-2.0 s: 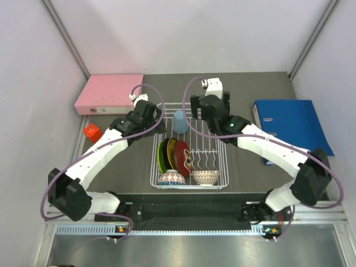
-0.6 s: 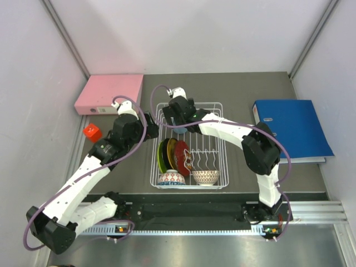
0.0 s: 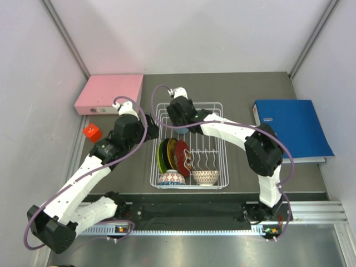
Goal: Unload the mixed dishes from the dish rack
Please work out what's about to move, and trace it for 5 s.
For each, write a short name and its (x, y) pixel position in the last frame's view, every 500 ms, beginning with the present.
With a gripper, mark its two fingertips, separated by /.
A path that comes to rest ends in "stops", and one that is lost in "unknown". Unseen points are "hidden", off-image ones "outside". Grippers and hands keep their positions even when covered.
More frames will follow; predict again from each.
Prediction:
light blue cup: (181, 122) (188, 93) (201, 103) (199, 99) (187, 105) (165, 101) (115, 129) (121, 132) (117, 127) (116, 125) (113, 127)
robot's left gripper: (139, 132)/(158, 128) (143, 126)/(161, 121) (173, 102)/(183, 99) (184, 109)/(190, 107) (186, 110)/(187, 109) (171, 104)/(171, 104) (118, 125)/(119, 124) (129, 131)/(129, 131) (124, 123)/(124, 122) (122, 121)/(122, 121) (118, 122)/(118, 121)
robot's right gripper: (175, 121)/(186, 116) (189, 90)/(203, 87) (207, 99)/(209, 102) (205, 97)/(205, 98) (193, 101)/(193, 102) (191, 102)/(200, 104) (204, 110)/(223, 112) (204, 116)/(223, 118) (204, 119)/(223, 120) (203, 122)/(222, 123) (202, 123)/(221, 124)

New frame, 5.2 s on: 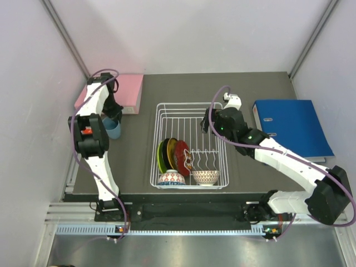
robot's left gripper: (118, 124)/(119, 124) (119, 128)/(120, 127) (111, 129)/(123, 119) (124, 101)/(143, 91) (142, 122)/(163, 120) (137, 133)/(155, 130) (147, 139)/(162, 137) (169, 144)/(182, 144) (173, 147)/(184, 147) (174, 151)/(176, 151) (175, 150)/(175, 150)
robot's right gripper: (202, 123)/(221, 124) (202, 123)/(221, 124) (200, 124)/(220, 124) (199, 124)/(219, 123) (210, 123)/(230, 123) (205, 131)/(226, 129) (193, 146)/(209, 141) (200, 136)/(219, 134) (206, 133)/(225, 131) stops

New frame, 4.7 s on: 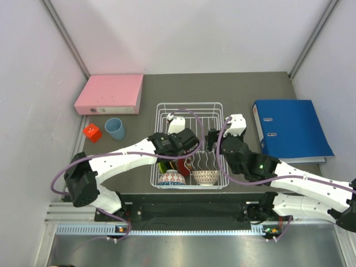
red floral plate: (184, 159) (182, 157) (183, 144) (172, 111) (171, 93) (165, 84) (153, 90) (140, 100) (166, 81) (168, 89) (166, 92)
robot's left gripper: (174, 151)/(175, 151) (174, 147)/(174, 147) (175, 131)/(175, 131) (166, 104)/(166, 104) (162, 86)/(162, 86) (148, 86)/(148, 86) (142, 90)/(142, 90) (125, 102)/(125, 102) (155, 80)/(155, 80) (157, 89)/(157, 89) (149, 94)/(158, 84)
robot's right gripper: (207, 136)/(226, 134) (208, 135)/(228, 133) (231, 122)/(251, 125) (228, 122)/(248, 124) (223, 122)/(241, 123) (221, 125)/(239, 126) (220, 127)/(237, 127) (212, 129)/(229, 128) (213, 127)/(230, 126) stops

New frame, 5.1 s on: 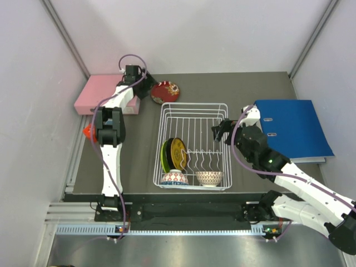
yellow patterned plate: (179, 154) hidden hidden hidden hidden hidden hidden (196, 121) (189, 78) (190, 67) (194, 77)
robot's left gripper: (149, 94)/(158, 83) (149, 74)/(163, 64) (175, 128)/(189, 128) (169, 145)/(180, 145) (169, 153)/(177, 153) (172, 153)/(173, 153) (172, 152)/(173, 152) (181, 133)/(182, 133) (168, 81)/(169, 81) (188, 71)/(188, 71) (192, 79)/(192, 79)
robot's right gripper: (213, 127)/(232, 127) (214, 126)/(233, 127) (215, 128)/(234, 129) (217, 132)/(236, 133) (218, 134)/(237, 135) (218, 134)/(237, 135) (218, 135)/(237, 135) (218, 135)/(237, 135) (223, 131)/(242, 132) (222, 131)/(242, 132) (220, 132)/(239, 133)

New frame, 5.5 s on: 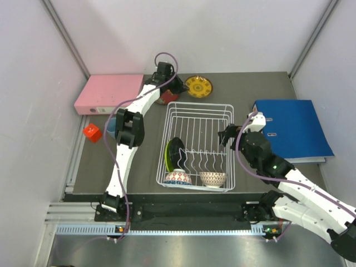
yellow patterned plate: (198, 87) (198, 91) (197, 95) stops
robot's left gripper: (188, 89)/(188, 89) (187, 98)/(187, 97) (183, 100)/(193, 88) (170, 70)/(185, 59) (174, 129)/(191, 130) (164, 146)/(178, 146) (166, 151)/(176, 151) (164, 151)/(179, 152) (166, 148)/(181, 148) (168, 153)/(180, 153) (172, 155)/(173, 155)

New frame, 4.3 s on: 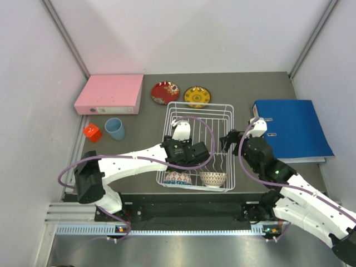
black plate: hidden hidden hidden hidden (165, 93) (165, 83) (165, 72) (166, 80) (166, 87) (164, 91) (164, 92)
blue and red patterned bowl: (178, 178) (178, 178) (179, 178) (190, 180) stops
robot's left gripper: (169, 151)/(181, 151) (170, 154)/(176, 155) (173, 154)/(173, 154) (175, 141)/(175, 141) (175, 123)/(175, 123) (154, 81)/(154, 81) (157, 78)/(157, 78) (159, 84)/(159, 84) (159, 91)/(159, 90) (155, 98)/(159, 92) (152, 98)/(160, 87)

